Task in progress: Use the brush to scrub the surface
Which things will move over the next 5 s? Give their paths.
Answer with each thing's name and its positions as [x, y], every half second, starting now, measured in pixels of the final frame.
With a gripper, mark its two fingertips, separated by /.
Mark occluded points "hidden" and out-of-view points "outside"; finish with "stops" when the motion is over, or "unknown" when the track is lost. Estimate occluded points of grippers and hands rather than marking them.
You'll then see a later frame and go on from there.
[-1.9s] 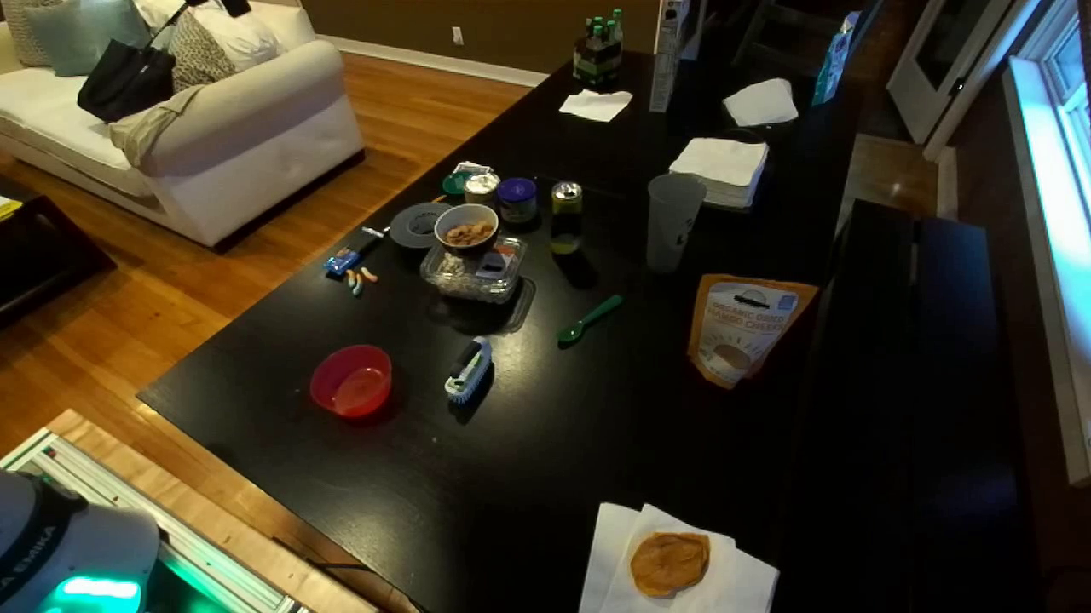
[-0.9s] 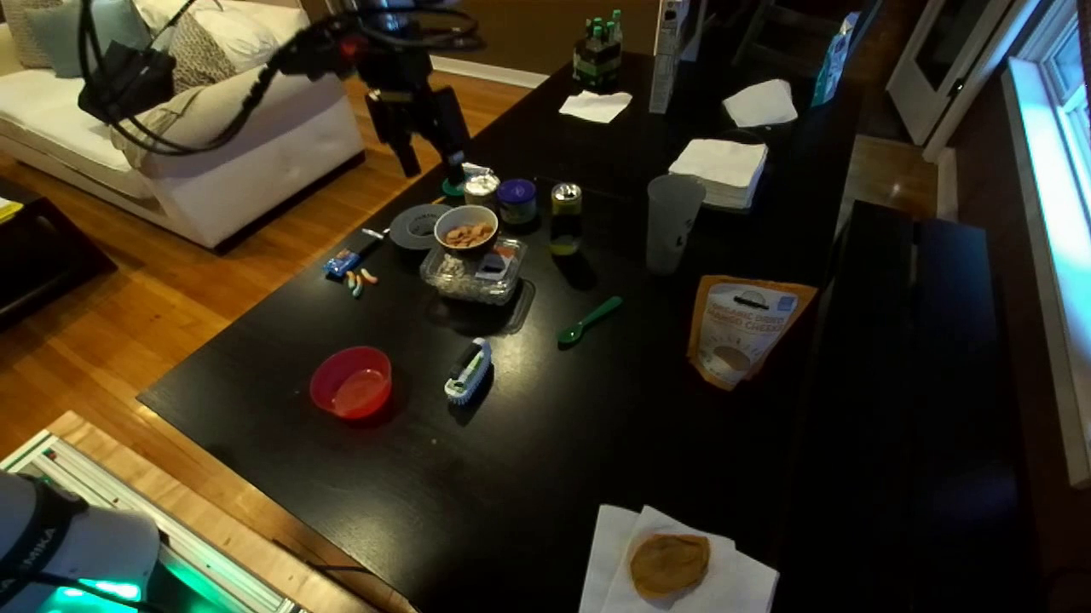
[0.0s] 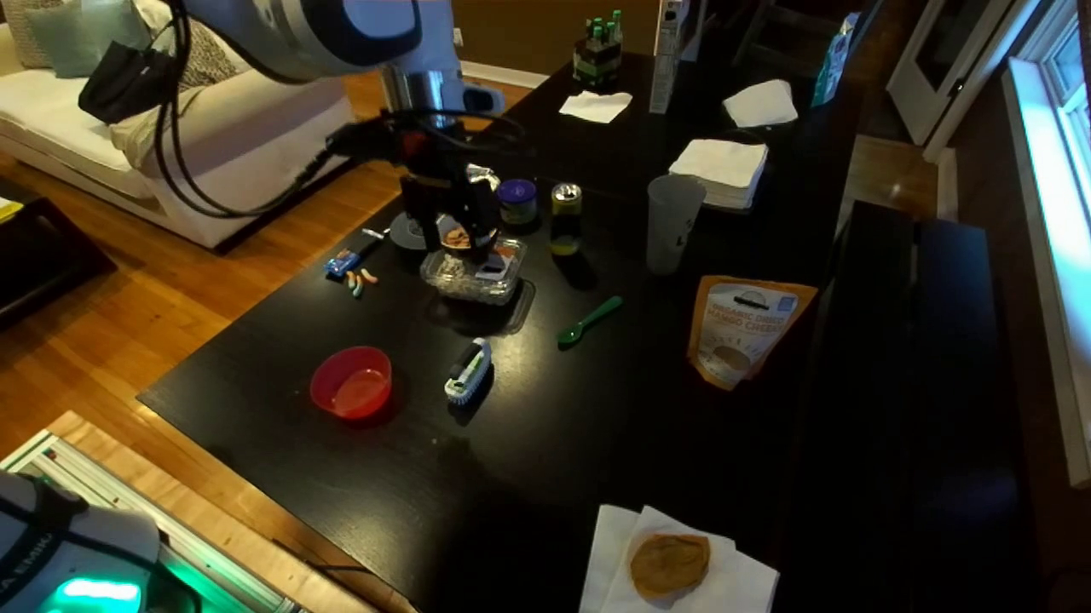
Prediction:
white scrub brush: [469, 370] [469, 370] [469, 370] [469, 370] [469, 371] [468, 365] [466, 358] [469, 334] [478, 292] [499, 280] [513, 298]
gripper: [481, 260]/[439, 250] [490, 309]/[441, 300] [488, 321]/[440, 312] [482, 337]/[451, 330] [483, 348]/[467, 344] [491, 354]/[463, 347] [480, 359]/[469, 355] [461, 310]/[451, 306] [459, 257]/[450, 252] [500, 266]/[494, 261] [508, 289]/[501, 286]

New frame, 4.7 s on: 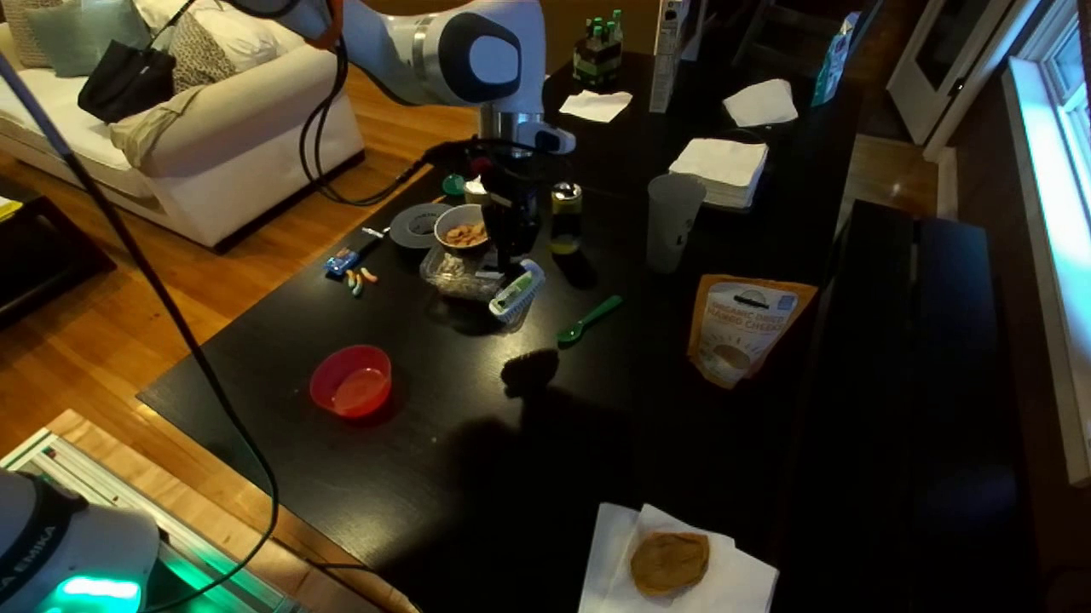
white scrub brush: [516, 291] [510, 304] [508, 310] [512, 322] [517, 324] [527, 312] [538, 294] [559, 289] [575, 300] [558, 314] [536, 312]
gripper: [513, 277]/[507, 273] [508, 291]/[502, 287] [507, 297]/[500, 294] [512, 309]/[504, 306] [519, 309]/[511, 306] [529, 300]/[521, 297] [537, 279]/[530, 275] [565, 273]/[558, 269] [586, 289]/[578, 286] [564, 304]/[555, 302] [541, 299]/[531, 297]

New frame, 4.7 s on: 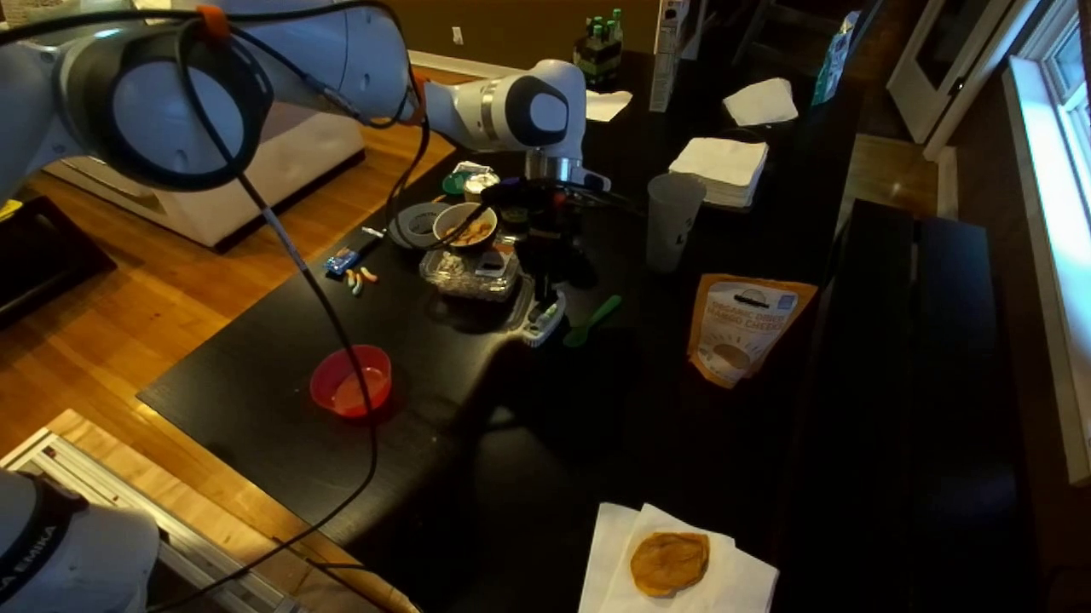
white scrub brush: [544, 317] [529, 309] [537, 296] [569, 296] [565, 304] [559, 311] [553, 319] [548, 327] [543, 334] [533, 356] [523, 381]
gripper: [551, 304]/[541, 301] [535, 293]/[526, 291] [542, 284]/[534, 281] [575, 285]/[568, 281] [598, 302]/[590, 300] [576, 302]/[567, 301] [553, 293]/[543, 293] [555, 296]/[545, 294] [552, 320]/[542, 318] [531, 359]/[521, 355] [506, 377]/[494, 371]

